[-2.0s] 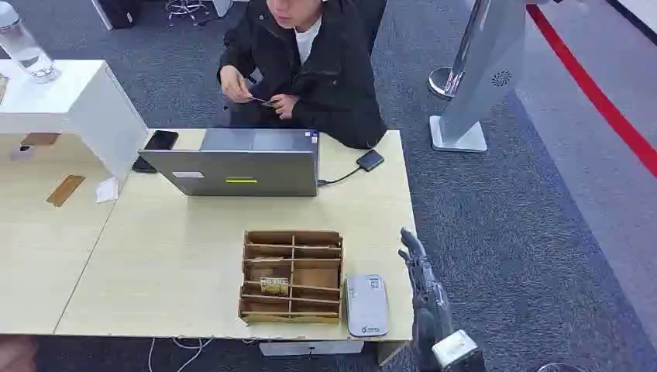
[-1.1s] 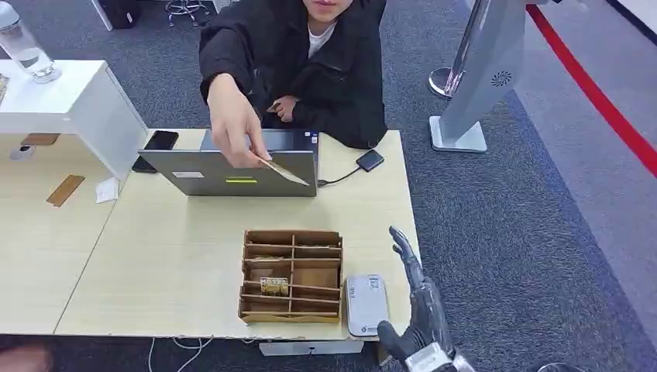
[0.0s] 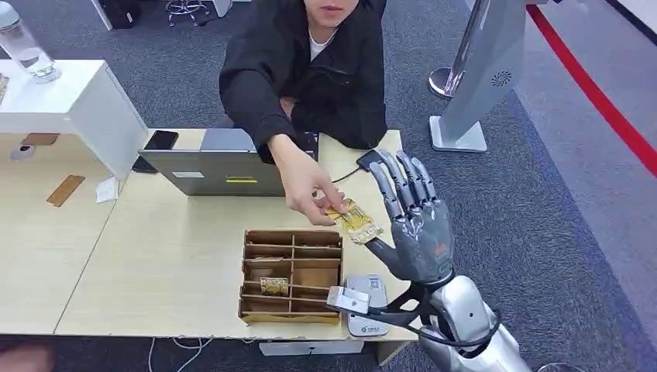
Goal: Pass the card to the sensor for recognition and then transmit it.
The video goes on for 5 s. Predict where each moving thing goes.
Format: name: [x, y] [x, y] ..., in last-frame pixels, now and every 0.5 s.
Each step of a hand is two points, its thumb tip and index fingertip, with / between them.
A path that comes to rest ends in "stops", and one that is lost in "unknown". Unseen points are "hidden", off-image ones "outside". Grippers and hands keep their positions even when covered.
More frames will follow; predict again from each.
yellow printed card: [355, 220] [357, 216] [359, 211] [360, 206] [362, 211] [358, 227] [350, 256] [351, 275] [353, 288] [365, 298] [372, 306]
robot hand: [368, 242]/[372, 163] [368, 239]/[372, 162] [369, 226]/[370, 180] [371, 213]/[369, 198] [370, 214]/[366, 204] [364, 230]/[362, 218] [357, 259]/[356, 244] [357, 278]/[359, 260] [361, 290]/[363, 272] [372, 298]/[376, 281] [377, 304]/[383, 288]
human hand on the left: [344, 209]/[334, 222] [347, 206]/[338, 218] [342, 194]/[332, 213] [338, 183]/[327, 209] [278, 11]/[280, 23] [261, 20]/[266, 27] [255, 28]/[259, 35] [249, 104]/[243, 108] [262, 126]/[253, 129] stops

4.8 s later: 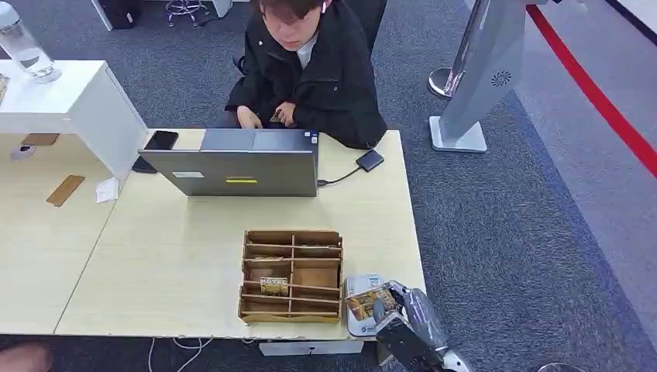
yellow printed card: [372, 303] [372, 309] [372, 304] [373, 298] [374, 294] [373, 293] [373, 293] [376, 289] [384, 278] [392, 257] [400, 237]
robot hand: [378, 302]/[383, 286] [377, 306]/[382, 291] [376, 302]/[381, 286] [375, 298]/[380, 281] [374, 295]/[379, 277] [374, 294]/[378, 277] [374, 294]/[378, 277] [377, 290]/[382, 274] [387, 278]/[391, 264] [397, 260]/[400, 246] [408, 242]/[409, 229]
human hand on the left: [262, 126]/[253, 129] [262, 126]/[253, 129] [262, 126]/[253, 129] [262, 126]/[253, 129] [262, 126]/[253, 129] [262, 126]/[253, 129] [262, 126]/[253, 129] [262, 126]/[253, 129] [259, 123]/[250, 126] [246, 106]/[239, 110] [232, 88]/[227, 94]

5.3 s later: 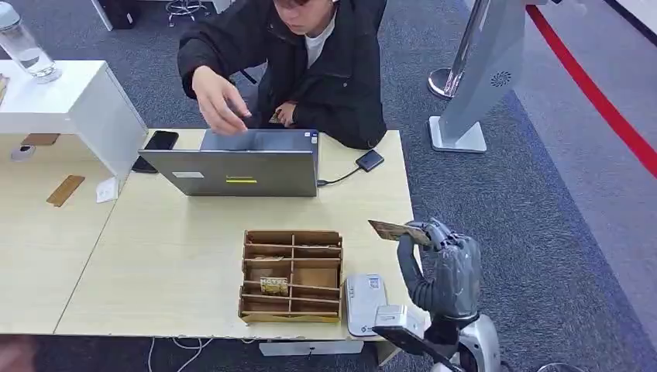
yellow printed card: [399, 232] [385, 224] [319, 194] [306, 187] [299, 183] [299, 182] [289, 181] [268, 138] [238, 68] [255, 95] [266, 108]
robot hand: [406, 237]/[407, 224] [391, 229]/[389, 217] [330, 199]/[322, 184] [315, 193]/[310, 179] [307, 189]/[302, 175] [306, 188]/[302, 175] [295, 202]/[295, 172] [287, 223]/[296, 166] [281, 250]/[303, 158] [286, 263]/[310, 163] [294, 278]/[317, 176]
human hand on the left: [249, 114]/[244, 129] [331, 139]/[313, 199] [311, 188]/[320, 207] [294, 178]/[304, 196] [283, 173]/[295, 190] [283, 173]/[295, 190] [278, 173]/[295, 186] [259, 131]/[275, 144] [231, 60]/[242, 76] [250, 90]/[252, 99] [261, 104]/[257, 112]

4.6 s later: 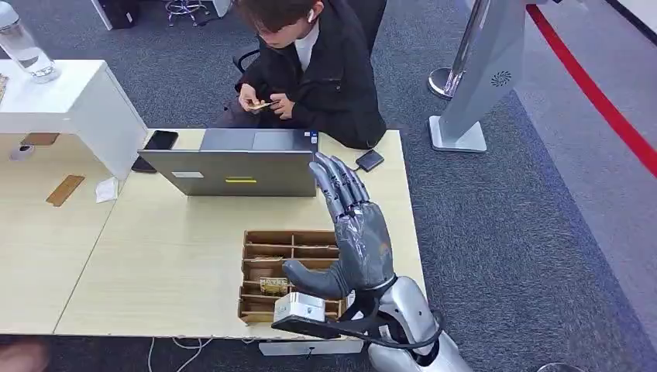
yellow printed card: [261, 105] [267, 109] [271, 112] hidden hidden hidden [275, 113] stops
robot hand: [287, 265]/[311, 164] [296, 282]/[319, 179] [301, 294]/[324, 191] [301, 299]/[324, 201] [297, 302]/[317, 223] [316, 295]/[317, 228] [318, 289]/[314, 225] [315, 267]/[306, 204] [314, 269]/[304, 207] [314, 271]/[302, 209] [314, 272]/[301, 212]
human hand on the left: [256, 101]/[257, 108] [262, 105]/[257, 113] [271, 113]/[260, 123] [281, 125]/[268, 138] [280, 125]/[267, 137] [271, 119]/[258, 130] [242, 113]/[229, 119] [223, 121]/[211, 125] stops

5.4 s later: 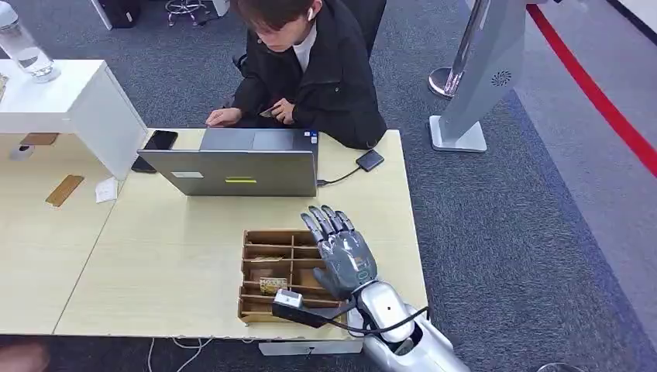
yellow printed card: [318, 248] [318, 248] [318, 248] [319, 249] [319, 251] [317, 249] [312, 246] [294, 221] [292, 213] [294, 206] [297, 207]
robot hand: [315, 270]/[303, 215] [313, 266]/[306, 228] [313, 264]/[310, 233] [313, 259]/[311, 236] [313, 255]/[311, 238] [312, 252]/[310, 236] [309, 249]/[308, 232] [300, 232]/[299, 218] [303, 227]/[301, 214] [307, 221]/[304, 210] [307, 221]/[304, 210]
human hand on the left: [224, 121]/[212, 125] [224, 121]/[212, 125] [224, 121]/[213, 125] [225, 121]/[214, 125] [225, 121]/[214, 125] [226, 116]/[218, 122] [229, 107]/[225, 117] [223, 67]/[214, 74] [288, 137]/[247, 148] [317, 179]/[260, 201] [313, 194]/[276, 218]

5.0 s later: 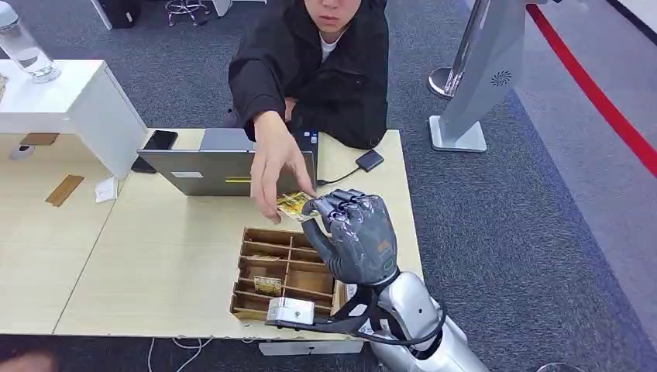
yellow printed card: [297, 207] [297, 206] [297, 205] [298, 204] [298, 204] [298, 204] [298, 203] [298, 203] [298, 203] [292, 202] [280, 200]
robot hand: [307, 221]/[304, 210] [307, 221]/[304, 210] [307, 221]/[305, 210] [307, 221]/[305, 210] [307, 221]/[305, 210] [307, 221]/[305, 210] [307, 221]/[305, 210] [307, 221]/[305, 210] [308, 220]/[306, 209] [311, 214]/[314, 192] [315, 204]/[327, 165]
human hand on the left: [313, 194]/[276, 218] [312, 194]/[277, 216] [311, 193]/[278, 214] [310, 193]/[279, 212] [310, 192]/[279, 211] [309, 191]/[279, 210] [309, 191]/[279, 210] [309, 191]/[279, 210] [310, 191]/[279, 208] [303, 190]/[270, 205] [288, 191]/[256, 202]

